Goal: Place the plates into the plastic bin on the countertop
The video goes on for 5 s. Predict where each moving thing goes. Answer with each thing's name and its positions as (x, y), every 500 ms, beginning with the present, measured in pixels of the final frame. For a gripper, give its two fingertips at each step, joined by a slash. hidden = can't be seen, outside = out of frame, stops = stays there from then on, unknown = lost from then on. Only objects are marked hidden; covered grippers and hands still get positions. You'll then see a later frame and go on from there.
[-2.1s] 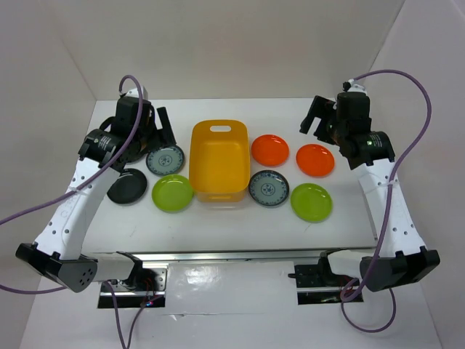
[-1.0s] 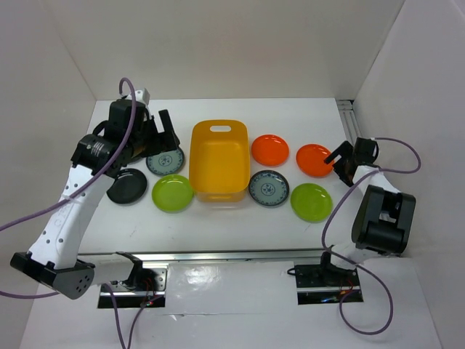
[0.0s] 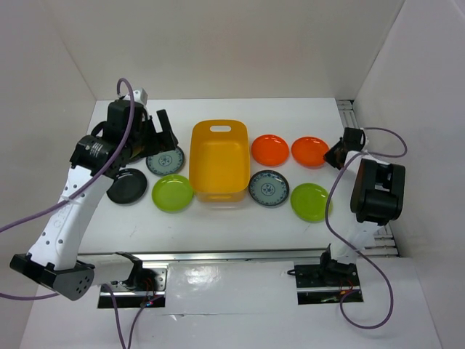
orange plate: (310, 151) (297, 109) (235, 128) (222, 155) (220, 158) stops
black plate: (129, 147) (129, 147) (129, 147) (129, 147) (129, 147) (129, 147) (129, 147) (129, 147) (130, 143) (135, 127) (165, 104)
robot's left gripper: (150, 146)/(176, 140) (147, 148)/(173, 140) (143, 136)/(164, 123) (123, 134)/(142, 118) (123, 141)/(141, 124) (109, 145)/(125, 126) (107, 165)/(119, 148) (114, 164)/(121, 154) (118, 155)/(118, 155) (122, 135)/(122, 135) (157, 106)/(157, 106)
robot's right gripper: (326, 159)/(326, 159) (314, 113)/(314, 113) (251, 125)/(251, 125) (236, 148)/(236, 148) (229, 145)/(231, 144) (204, 144)/(226, 138) (201, 132)/(220, 121) (215, 130)/(234, 120) (227, 124)/(246, 117) (232, 122)/(252, 115) (239, 116)/(261, 111)

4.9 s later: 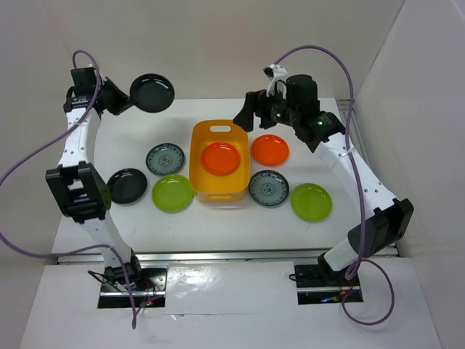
black plate: (152, 93) (195, 129) (215, 147) (221, 150) (216, 155) stops
orange plate: (270, 150) (270, 150) (270, 150) (270, 150) (270, 150) (270, 150) (269, 150) (269, 136) (263, 98) (216, 127) (216, 146)
robot's left gripper: (136, 102)/(136, 102) (184, 139)/(184, 139) (199, 147)/(199, 147) (204, 149)/(208, 148) (199, 147)/(220, 142) (196, 113)/(218, 106) (157, 131)/(175, 117) (140, 149)/(152, 130) (128, 152)/(143, 134) (127, 152)/(143, 136) (132, 156)/(148, 142)
robot's right gripper: (235, 120)/(255, 113) (256, 108)/(279, 106) (266, 107)/(289, 107) (265, 116)/(288, 115) (278, 132)/(299, 136) (278, 154)/(295, 160) (283, 155)/(290, 158) (286, 149)/(286, 149) (279, 91)/(279, 91) (233, 131)/(233, 131) (232, 140)/(232, 140)

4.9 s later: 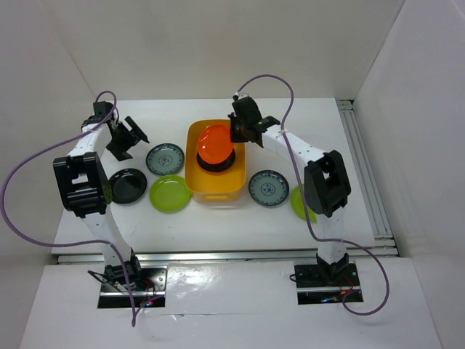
orange plate: (216, 144) (216, 153) stops
blue patterned plate: (165, 159) (165, 159) (165, 159) (166, 159) (159, 143) (167, 134) (204, 143) (215, 150) (214, 154) stops
robot's left gripper: (132, 157)/(147, 142) (135, 158)/(150, 144) (140, 163)/(152, 153) (147, 165)/(152, 160) (147, 156)/(148, 155) (147, 114)/(148, 113) (195, 143)/(196, 143) (198, 145)/(199, 145) (192, 149)/(212, 146) (204, 132)/(226, 130) (177, 117)/(201, 111)
robot's right gripper: (232, 138)/(232, 138) (220, 140)/(234, 139) (197, 131)/(220, 127) (199, 115)/(223, 110) (209, 109)/(234, 106) (241, 95)/(266, 96) (261, 97)/(285, 101) (273, 105)/(297, 110) (270, 145)/(292, 148) (268, 154)/(288, 152) (270, 172)/(284, 169)

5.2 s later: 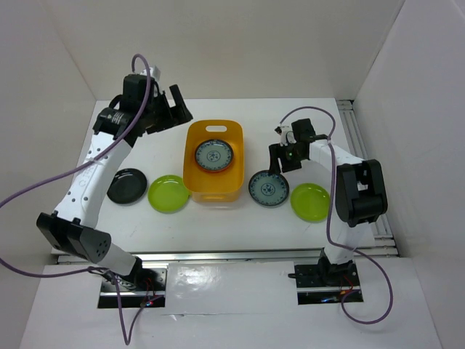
blue patterned plate: (269, 188) (268, 187) (266, 181) (282, 149) (235, 104) (221, 138) (213, 155) stops
black plate: (126, 185) (126, 185) (126, 185) (126, 185) (126, 185) (126, 185) (126, 185) (126, 185) (127, 185) (131, 171) (157, 148)
robot's left gripper: (168, 124)/(192, 116) (161, 136)/(183, 126) (155, 133)/(177, 123) (153, 135)/(174, 124) (129, 156)/(145, 138) (109, 173)/(122, 152) (112, 207)/(123, 185) (117, 213)/(126, 192) (121, 206)/(125, 194) (123, 194)/(123, 191) (128, 129)/(128, 128)
robot's right gripper: (270, 174)/(282, 171) (272, 178)/(282, 176) (277, 178)/(278, 178) (302, 143)/(303, 143) (252, 100)/(253, 100) (230, 139)/(231, 138) (201, 139)/(223, 131) (184, 130)/(209, 115) (199, 126)/(226, 110) (205, 127)/(231, 111) (245, 112)/(275, 106)

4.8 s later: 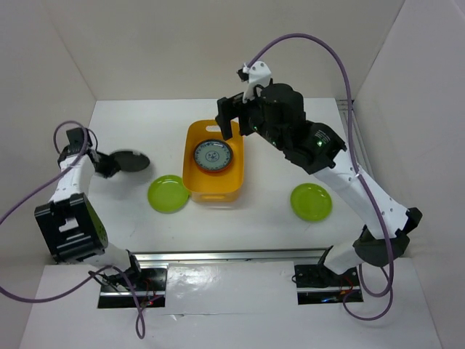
black plate: (129, 161) (194, 132) (213, 136) (214, 149) (213, 153) stops
green plate: (311, 202) (311, 202) (311, 202) (311, 202) (311, 202) (311, 202) (311, 202) (311, 202) (306, 191) (294, 143) (247, 132)
robot's left gripper: (118, 170)/(119, 168) (178, 128)/(179, 127) (200, 144)/(201, 144) (198, 149)/(203, 147) (196, 136)/(216, 126) (170, 119)/(191, 109) (169, 135)/(188, 123) (161, 133)/(180, 120) (143, 135)/(159, 119) (135, 158)/(149, 139) (133, 186)/(148, 169)
robot's right gripper: (218, 117)/(247, 103) (259, 119)/(288, 117) (273, 121)/(301, 122) (278, 120)/(306, 122) (308, 145)/(333, 155) (315, 201)/(333, 221) (315, 203)/(330, 222) (316, 211)/(325, 222) (317, 204)/(317, 204) (319, 161)/(319, 161) (257, 122)/(257, 122)

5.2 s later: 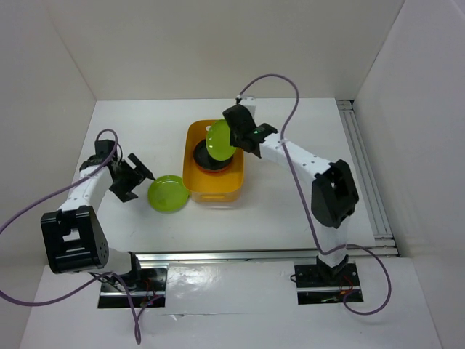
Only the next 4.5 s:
green plate: (222, 140) (217, 149) (214, 152) (213, 153) (213, 153) (213, 153) (213, 153) (213, 153) hidden hidden
green plate: (169, 193) (169, 193) (169, 193) (169, 192) (169, 177) (196, 147) (213, 146) (214, 151) stops
robot's left gripper: (137, 196)/(153, 179) (139, 202)/(155, 186) (146, 209)/(162, 195) (151, 204)/(153, 202) (127, 174)/(128, 173) (166, 132)/(167, 132) (197, 145)/(198, 145) (190, 145)/(207, 137) (169, 108)/(194, 98) (101, 149)/(128, 133)
robot's right gripper: (239, 137)/(239, 137) (223, 140)/(232, 139) (206, 138)/(227, 136) (211, 114)/(234, 113) (231, 102)/(254, 104) (258, 90)/(282, 95) (263, 96)/(286, 101) (263, 97)/(287, 103) (274, 90)/(303, 95) (309, 109)/(341, 115)

